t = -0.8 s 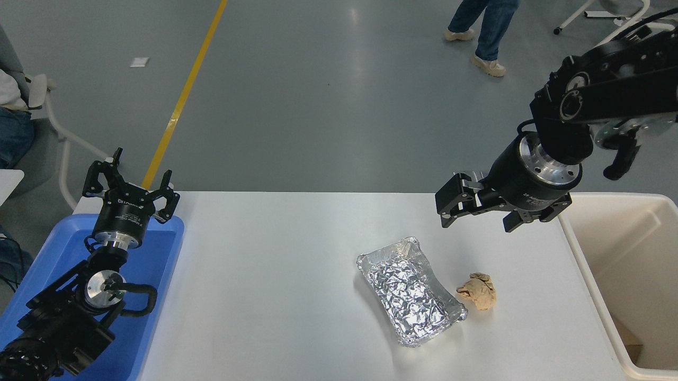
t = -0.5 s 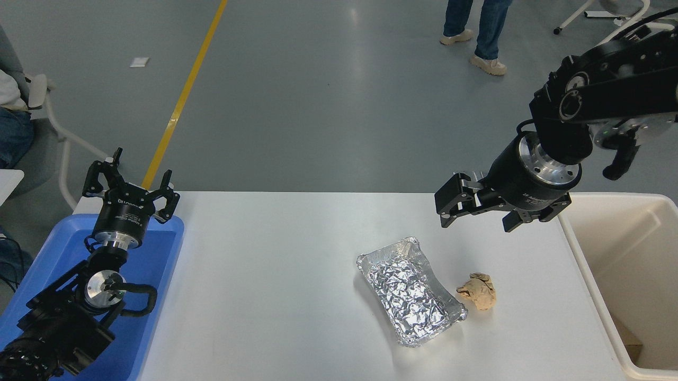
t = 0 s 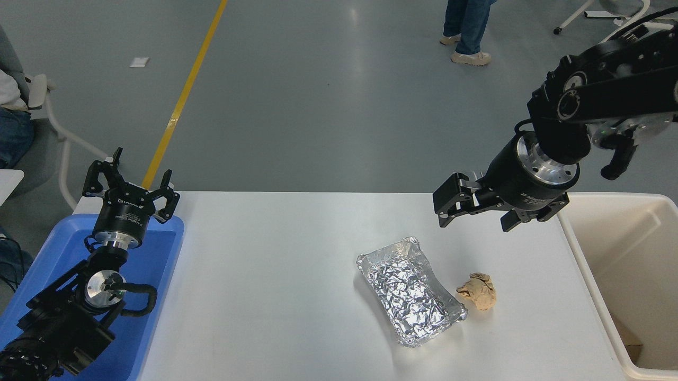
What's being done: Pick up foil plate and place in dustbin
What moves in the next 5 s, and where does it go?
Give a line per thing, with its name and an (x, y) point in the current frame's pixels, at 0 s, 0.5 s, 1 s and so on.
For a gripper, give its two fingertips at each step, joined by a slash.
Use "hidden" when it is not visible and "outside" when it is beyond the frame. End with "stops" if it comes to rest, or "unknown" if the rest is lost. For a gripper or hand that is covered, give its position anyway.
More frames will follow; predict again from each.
aluminium foil tray: (410, 291) (410, 291) (410, 291) (410, 291) (410, 291) (410, 291) (410, 291) (410, 291) (409, 291) (406, 281) (403, 247)
robot's right gripper: (446, 219)/(503, 224) (444, 222)/(501, 225) (445, 219)/(502, 224) (446, 235)/(501, 240) (432, 256)/(479, 258) (431, 270)/(472, 262) (433, 271)/(472, 264) (420, 277)/(458, 273) (428, 287)/(446, 284) (436, 283)/(436, 283) (422, 258)/(422, 258)

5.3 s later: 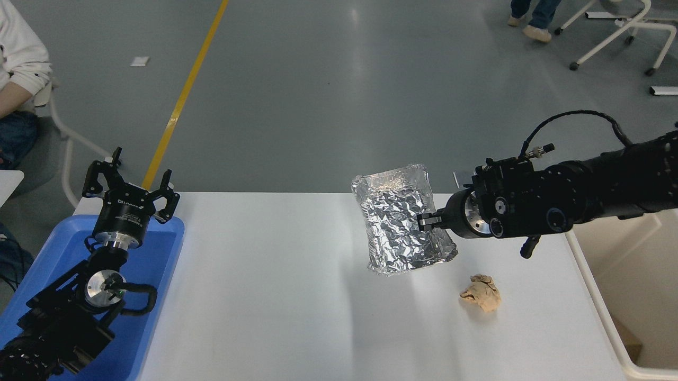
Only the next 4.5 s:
aluminium foil tray: (402, 220) (421, 155) (455, 107) (534, 86) (619, 119) (656, 188) (646, 252) (623, 301) hidden hidden
robot's right gripper: (430, 223)/(430, 223) (454, 154)/(454, 154) (480, 116)/(480, 116) (565, 96)/(565, 96) (639, 141)/(639, 141) (677, 207)/(677, 207) outside outside (667, 168)/outside (503, 104)/(535, 132)

